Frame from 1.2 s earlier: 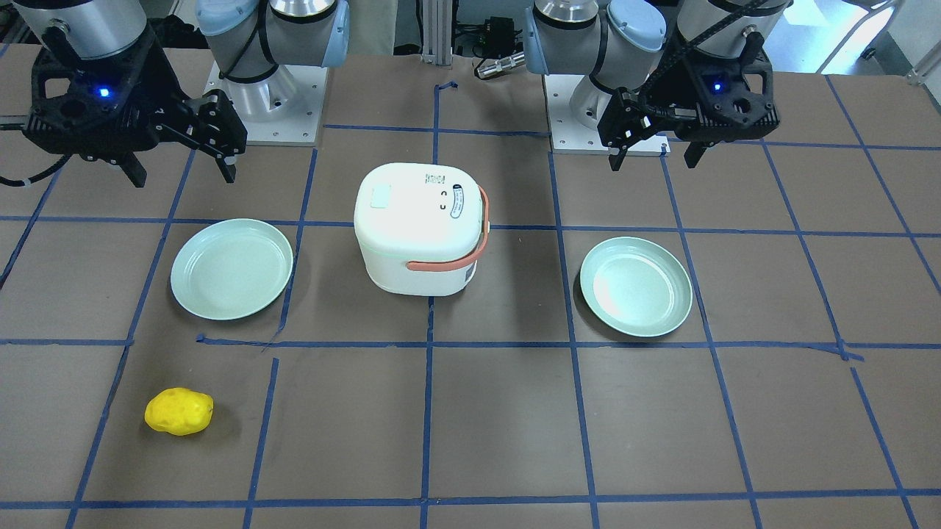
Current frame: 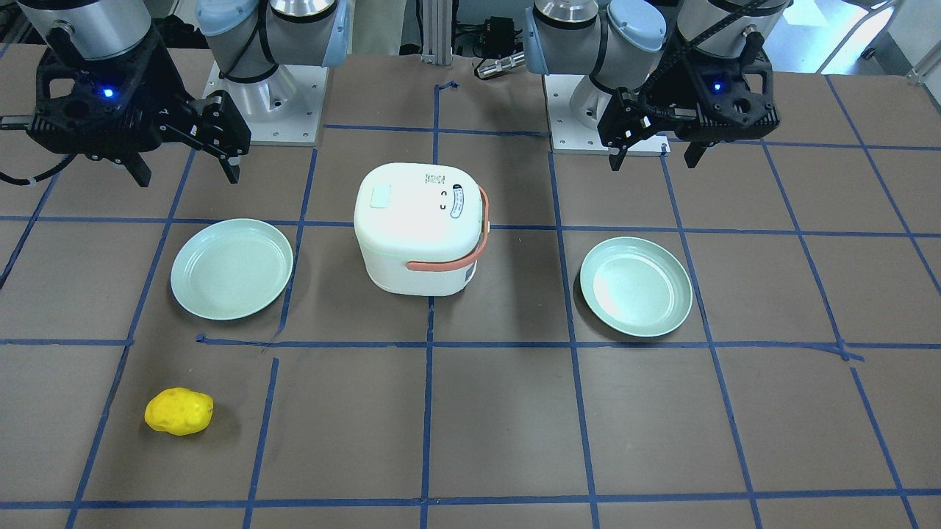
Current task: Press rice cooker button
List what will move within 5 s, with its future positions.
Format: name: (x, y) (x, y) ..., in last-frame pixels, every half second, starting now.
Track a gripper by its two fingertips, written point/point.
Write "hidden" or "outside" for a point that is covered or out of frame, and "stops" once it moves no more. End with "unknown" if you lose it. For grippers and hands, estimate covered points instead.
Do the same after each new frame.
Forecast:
white rice cooker lid: (419, 207) (419, 207) (419, 207) (419, 207) (419, 207) (418, 206) (418, 205) (423, 200) (441, 189) (459, 177) (472, 169)
robot's right gripper: (232, 178)/(150, 180) (230, 181)/(169, 183) (272, 176)/(262, 177) (337, 179)/(336, 179) (366, 196)/(366, 196) (379, 202)/(379, 202) (374, 205)/(367, 205) (349, 201)/(293, 201) (249, 188)/(167, 188) (207, 182)/(120, 182) (208, 182)/(122, 183)

